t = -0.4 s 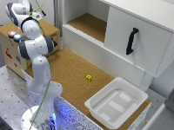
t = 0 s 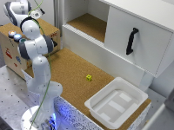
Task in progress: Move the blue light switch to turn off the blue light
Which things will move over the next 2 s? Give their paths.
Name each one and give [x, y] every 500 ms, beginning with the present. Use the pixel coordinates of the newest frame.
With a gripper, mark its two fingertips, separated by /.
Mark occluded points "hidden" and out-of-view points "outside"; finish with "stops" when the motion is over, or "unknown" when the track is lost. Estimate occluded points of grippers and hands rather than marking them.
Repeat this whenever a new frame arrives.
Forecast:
gripper: [24, 21]/[20, 24] [23, 24]/[23, 24] [22, 25]/[22, 25] [17, 27]/[17, 27] [18, 28]/[18, 28]

